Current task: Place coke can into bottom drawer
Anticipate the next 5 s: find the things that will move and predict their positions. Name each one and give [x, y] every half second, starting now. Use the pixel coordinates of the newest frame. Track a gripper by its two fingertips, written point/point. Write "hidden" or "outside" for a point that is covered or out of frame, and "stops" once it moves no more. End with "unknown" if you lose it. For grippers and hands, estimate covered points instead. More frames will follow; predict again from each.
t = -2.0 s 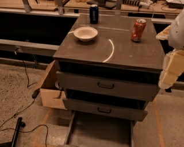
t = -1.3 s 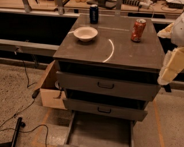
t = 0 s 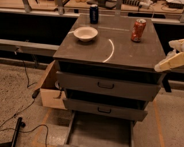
red coke can: [139, 30] [139, 30] [139, 30] [139, 30] [139, 30] [139, 30] [139, 30] [139, 30] [139, 30] [143, 32] [147, 33]
robot gripper: [156, 69]/[170, 43] [154, 59]/[174, 37] [155, 47]/[180, 30] [152, 47]/[177, 30] [143, 46]/[170, 28] [137, 40]/[163, 25] [132, 35]/[158, 22] [130, 33]/[153, 22] [132, 29]/[144, 22] [137, 30]/[148, 24] [142, 31]/[151, 25]

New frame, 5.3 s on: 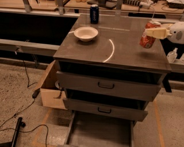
red coke can: [150, 34] [151, 37] [151, 40] [150, 43] [147, 46] [141, 54] [131, 66] [121, 76] [117, 81] [113, 87] [105, 99]
robot gripper: [145, 32]/[153, 26] [145, 35]/[153, 28] [146, 37]/[153, 31] [145, 40]/[152, 34] [142, 43]/[149, 37] [137, 50]/[144, 44] [127, 63]/[135, 55] [116, 75]/[125, 65] [111, 82]/[121, 70] [107, 88]/[117, 76] [99, 102]/[108, 89]

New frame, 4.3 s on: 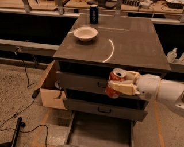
red coke can: [116, 83] [108, 95] [101, 104] [97, 111] [93, 118] [90, 124] [87, 130] [92, 129] [96, 130] [99, 130] [100, 130]
robot gripper: [110, 84]/[120, 72] [102, 98]/[111, 85] [96, 107]/[104, 94] [92, 114]/[98, 101] [89, 123]/[94, 109] [86, 130]/[90, 115] [84, 138]/[86, 122] [89, 136]/[91, 122] [93, 136]/[96, 123] [96, 136]/[98, 124] [97, 135]/[99, 124]

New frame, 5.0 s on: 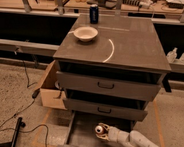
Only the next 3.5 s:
robot gripper: [97, 135]/[99, 124] [97, 134]/[100, 123] [96, 133]/[100, 122] [97, 132]/[100, 122] [96, 132]/[100, 123] [96, 135]/[102, 122] [99, 140]/[108, 120] [101, 142]/[113, 120]

